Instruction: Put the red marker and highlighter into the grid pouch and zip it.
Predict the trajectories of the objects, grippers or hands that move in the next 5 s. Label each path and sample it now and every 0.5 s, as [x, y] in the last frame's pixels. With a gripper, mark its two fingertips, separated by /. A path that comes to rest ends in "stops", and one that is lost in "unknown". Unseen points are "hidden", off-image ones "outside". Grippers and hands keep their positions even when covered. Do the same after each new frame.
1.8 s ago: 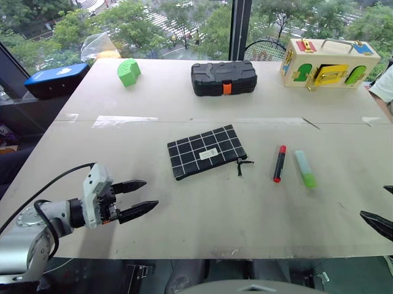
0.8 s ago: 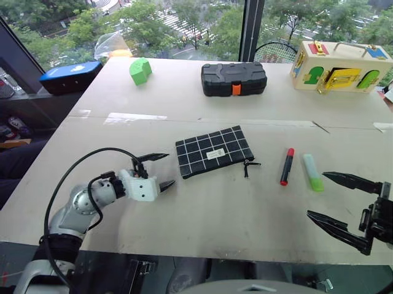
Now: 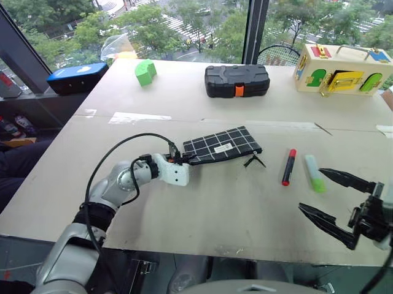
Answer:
black grid pouch: [222, 146] [226, 143] [229, 142] [230, 142] [231, 142] [232, 141] [232, 142] [233, 144] [229, 145] [236, 145] [238, 146]
red marker: [289, 167] [283, 165] [279, 164] stops
green highlighter: [315, 173] hidden hidden hidden hidden hidden [303, 168] stops
left gripper: [197, 156]/[196, 159] [202, 153]/[200, 156] [204, 150]/[203, 153] [204, 148]/[203, 151] [203, 143]/[203, 147] [204, 140]/[204, 143] [203, 135]/[204, 138] [207, 142]/[208, 145] [209, 144]/[210, 147] [211, 154]/[211, 157] [209, 151]/[210, 154]
right gripper: [318, 170]/[298, 205] [278, 157]/[268, 173] [256, 149]/[253, 153] [262, 149]/[260, 153] [261, 153]/[259, 156] [257, 155]/[255, 158] [249, 155]/[247, 158] [239, 149]/[238, 151] [221, 153]/[220, 155] [230, 152]/[229, 154] [219, 156]/[218, 158]

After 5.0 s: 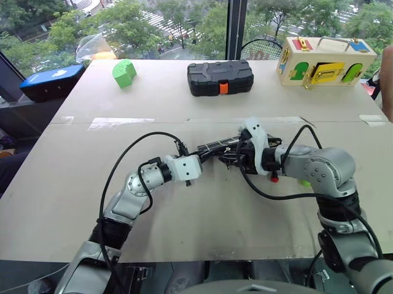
black grid pouch: [238, 146] [238, 145] [238, 143] [238, 145] [238, 148] [235, 139] [235, 136] [239, 140] stops
red marker: [278, 164] [278, 164] hidden hidden [278, 164] [280, 164] [286, 163] [273, 156] [257, 147] [251, 142] hidden
green highlighter: [303, 168] hidden hidden hidden hidden hidden hidden [305, 168] [307, 169] [304, 166] [289, 154]
left gripper: [209, 151]/[210, 154] [211, 149]/[212, 153] [211, 146]/[211, 149] [211, 145]/[212, 149] [212, 145]/[212, 148] [206, 142]/[208, 145] [206, 140]/[208, 143] [211, 142]/[212, 145] [217, 145]/[218, 148] [215, 144]/[215, 147] [214, 143]/[214, 146]
right gripper: [219, 156]/[218, 158] [206, 165]/[205, 167] [246, 153]/[236, 164] [241, 149]/[235, 159] [236, 145]/[233, 154] [275, 154]/[259, 165] [287, 159]/[278, 165] [276, 156]/[273, 161] [260, 145]/[258, 154] [272, 133]/[265, 147] [269, 135]/[264, 146]

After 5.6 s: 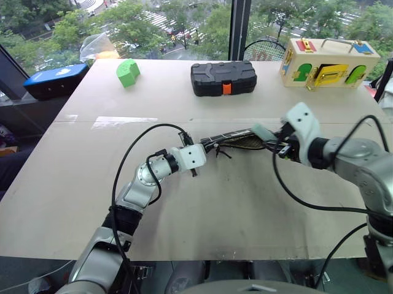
black grid pouch: [240, 139] [243, 144] [244, 140] [247, 144] [248, 143] [248, 145] [249, 146] [249, 148] [247, 145] stops
green highlighter: [270, 138] [262, 145] [277, 153] [257, 147] [251, 147] [252, 147] hidden hidden [250, 149] stops
left gripper: [212, 142]/[213, 145] [215, 144]/[216, 147] [214, 142]/[215, 145] [220, 146]/[221, 149] [215, 143]/[216, 146] [216, 140]/[217, 143] [217, 141]/[218, 144] [216, 146]/[217, 149] [213, 143]/[214, 146] stops
right gripper: [266, 138]/[263, 144] [263, 145]/[260, 151] [279, 153]/[274, 160] [260, 144]/[257, 151] [270, 133]/[256, 155] [239, 153]/[223, 175] [231, 151]/[216, 170] [227, 150]/[226, 153] [290, 145]/[289, 147] [255, 150]/[248, 156] [235, 151]/[221, 162]

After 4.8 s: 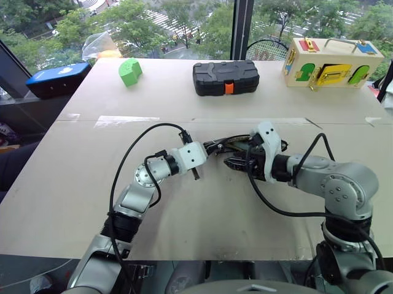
left gripper: [214, 143]/[216, 146] [212, 141]/[214, 144] [214, 139]/[216, 142] [214, 142]/[215, 145] [213, 143]/[214, 146] [213, 143]/[214, 146] [213, 143]/[214, 146] [214, 144]/[215, 147] [215, 144]/[216, 147] [217, 142]/[218, 145] [220, 137]/[221, 140]
right gripper: [233, 153]/[223, 161] [230, 149]/[216, 163] [222, 150]/[211, 164] [231, 144]/[218, 160] [232, 143]/[219, 160] [225, 146]/[213, 163] [219, 149]/[206, 164] [225, 148]/[217, 158] [232, 148]/[228, 153] [238, 149]/[236, 152] [234, 150]/[232, 153]

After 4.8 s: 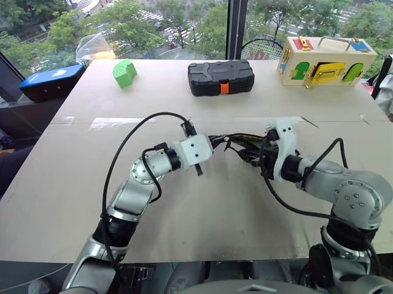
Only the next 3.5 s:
black grid pouch: [254, 146] [248, 148] [246, 153] [246, 152] [245, 152] [245, 149] [246, 142] [247, 135]
left gripper: [220, 137]/[222, 140] [219, 136]/[220, 139] [216, 143]/[217, 146] [215, 142]/[217, 145] stops
right gripper: [239, 151]/[238, 153] [227, 150]/[224, 153] [220, 149]/[218, 151] [221, 149]/[218, 152] [219, 146]/[217, 149] [233, 144]/[231, 147] [266, 142]/[265, 145] [300, 140]/[298, 143]

